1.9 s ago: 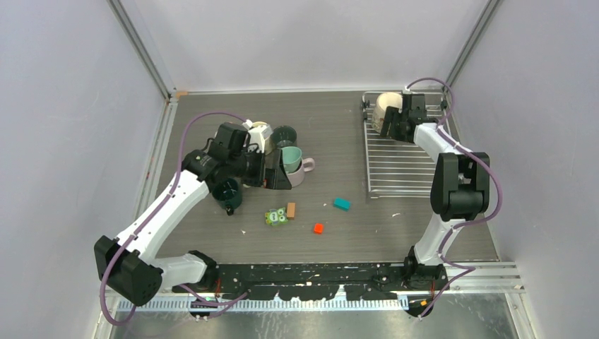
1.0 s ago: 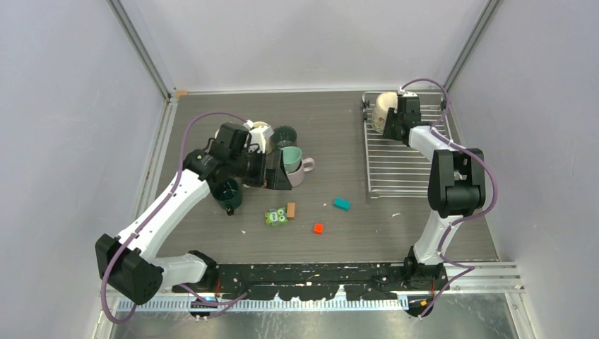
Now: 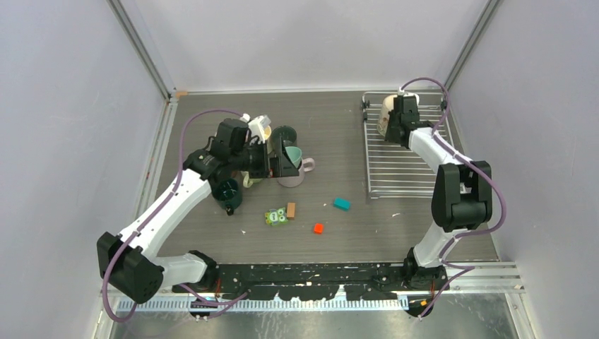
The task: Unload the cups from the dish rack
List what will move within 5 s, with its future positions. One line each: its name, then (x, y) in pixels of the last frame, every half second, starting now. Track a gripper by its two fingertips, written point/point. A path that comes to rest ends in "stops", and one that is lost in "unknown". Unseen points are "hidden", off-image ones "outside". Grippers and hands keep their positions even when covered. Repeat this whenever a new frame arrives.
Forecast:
cream floral mug with green interior: (391, 113) (394, 96) (366, 96) (346, 93) (332, 87) (319, 79) (314, 81) (311, 89) (305, 107) (281, 143) (263, 188)
robot's left gripper: (277, 174)/(298, 172) (286, 161)/(305, 153) (302, 139)/(317, 126) (311, 116)/(320, 99) (314, 99)/(314, 81) (314, 84)/(311, 75) (312, 78)/(311, 76) (312, 83)/(311, 81) (308, 99)/(308, 97) (284, 140)/(286, 139) (271, 188)/(274, 189)
robot's right gripper: (390, 136)/(395, 137) (392, 120)/(397, 121) (366, 118)/(371, 119) (341, 119)/(345, 120) (327, 114)/(331, 116) (312, 105)/(315, 107) (309, 105)/(311, 107) (306, 98)/(316, 110) (325, 113)/(341, 122) (332, 120)/(351, 129) (334, 121)/(355, 130)

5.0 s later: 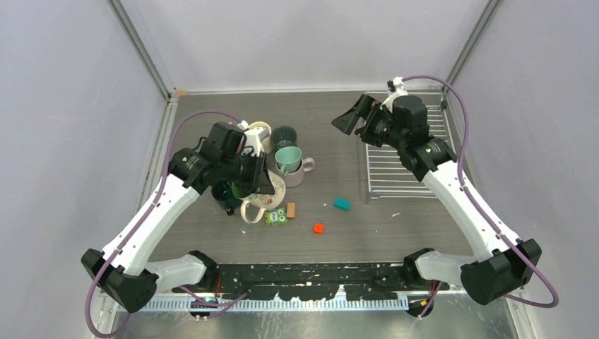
cream floral mug with green interior: (262, 192) (256, 202) (252, 209) (249, 214) (248, 217) (251, 218) (261, 213) (263, 206) (261, 201) stops
green owl number toy: (275, 217) (275, 217) (275, 217) (275, 217) (276, 217) (279, 217) (287, 216) stops
brown wooden block: (291, 210) (291, 210) (291, 210) (291, 210) (291, 210) (294, 211) (303, 211) stops
robot's left gripper: (271, 190)/(273, 190) (269, 201)/(272, 202) (261, 212)/(264, 213) (261, 213)/(264, 213) (261, 216)/(264, 217) (264, 216)/(267, 217) (274, 213)/(277, 213) (272, 204)/(275, 205) (271, 200)/(276, 201) (267, 192)/(278, 195) (258, 175)/(285, 183)
robot's right gripper: (334, 121)/(355, 130) (336, 125)/(357, 134) (335, 128)/(357, 136) (335, 130)/(357, 138) stops

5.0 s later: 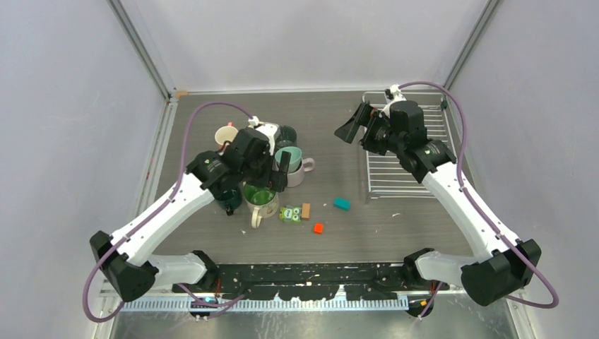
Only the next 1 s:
robot's left gripper: (258, 174)/(286, 182) (259, 158)/(288, 163) (257, 151)/(287, 155)
robot's right gripper: (337, 132)/(359, 141) (347, 126)/(369, 134) (347, 129)/(369, 137)

